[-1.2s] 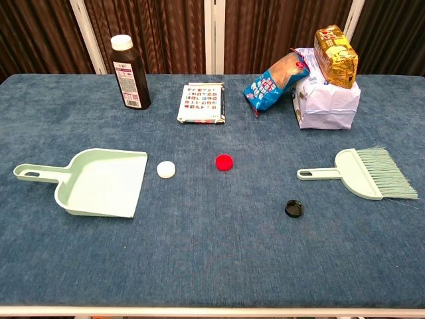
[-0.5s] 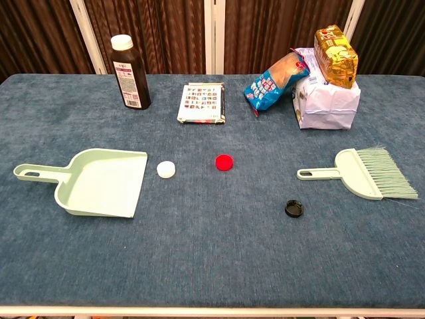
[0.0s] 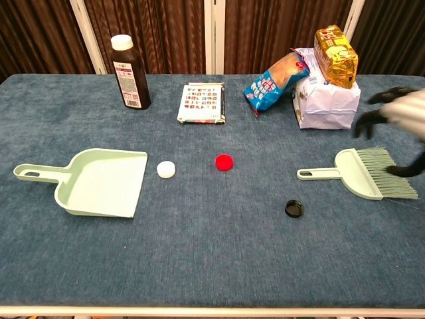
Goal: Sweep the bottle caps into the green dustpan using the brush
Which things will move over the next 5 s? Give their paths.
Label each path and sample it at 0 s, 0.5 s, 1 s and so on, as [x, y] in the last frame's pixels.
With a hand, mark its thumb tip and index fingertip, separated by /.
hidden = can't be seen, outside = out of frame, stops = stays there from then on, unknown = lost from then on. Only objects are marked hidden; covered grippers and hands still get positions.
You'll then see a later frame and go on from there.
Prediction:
green dustpan: [96, 182] [96, 182] [96, 182] [96, 182] [96, 182] [96, 182] [96, 182] [96, 182] [100, 179] [114, 175] [124, 177]
green hand brush: [367, 174] [367, 174] [367, 174] [366, 175] [367, 170] [381, 128] [393, 98] [393, 105] [389, 114] [353, 149] [307, 174]
white bottle cap: [166, 169] [166, 169] [166, 169] [166, 169] [166, 169] [166, 169] [166, 169] [166, 169] [166, 169] [170, 169] [177, 169]
left robot hand: outside outside outside outside outside outside [21, 178]/[40, 146] [40, 188]/[54, 161] [52, 182]/[58, 164] [65, 179]/[71, 163] [74, 178]/[81, 162]
right robot hand: [388, 169]/[357, 136] [339, 179]/[314, 154] [330, 184]/[311, 165] [325, 184]/[309, 168] [325, 176]/[311, 160] [340, 125]/[327, 107] [353, 90]/[341, 71] [353, 97]/[341, 79] [350, 104]/[338, 86] [318, 131]/[307, 111] [273, 156]/[263, 134]

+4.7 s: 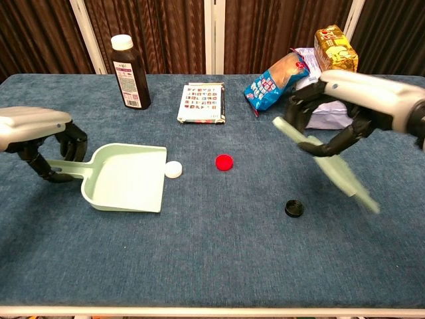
green dustpan: [121, 177] [126, 178] [132, 178] [156, 178] [169, 178] [174, 181] [178, 187] [183, 189] [196, 188] [205, 181] [186, 178]
green hand brush: [333, 168] [290, 179] [246, 177] [228, 152] [231, 149] [200, 167] [189, 164] [201, 178] [193, 167] [211, 137] [324, 144]
white bottle cap: [173, 169] [179, 169] [183, 169] [197, 168] [203, 170] [187, 185] [162, 206] [167, 208] [180, 206] [188, 199] [163, 191]
red bottle cap: [224, 162] [224, 162] hidden [218, 162] [220, 161] hidden [160, 189] [165, 192] [178, 190] [186, 181] [169, 175]
black bottle cap: [294, 209] [293, 208] [258, 206] [232, 206] [227, 206] [227, 207] [228, 210] hidden [206, 201] [208, 195] [182, 195]
left robot hand: [70, 178]/[77, 162] [77, 178]/[84, 163] [84, 179]/[90, 163] [108, 178]/[114, 162] [122, 178]/[128, 163] [127, 182]/[133, 166] [132, 186]/[138, 169] [136, 188]/[142, 172] [149, 186]/[155, 169] [158, 177]/[163, 161] [139, 159]/[159, 128]
right robot hand: [299, 146]/[290, 125] [255, 163]/[246, 140] [213, 158]/[205, 135] [198, 130]/[190, 107] [199, 128]/[190, 108] [167, 150]/[156, 129] [157, 144]/[146, 120] [169, 156]/[161, 133] [164, 143]/[157, 120] [187, 112]/[179, 88] [293, 137]/[279, 118]

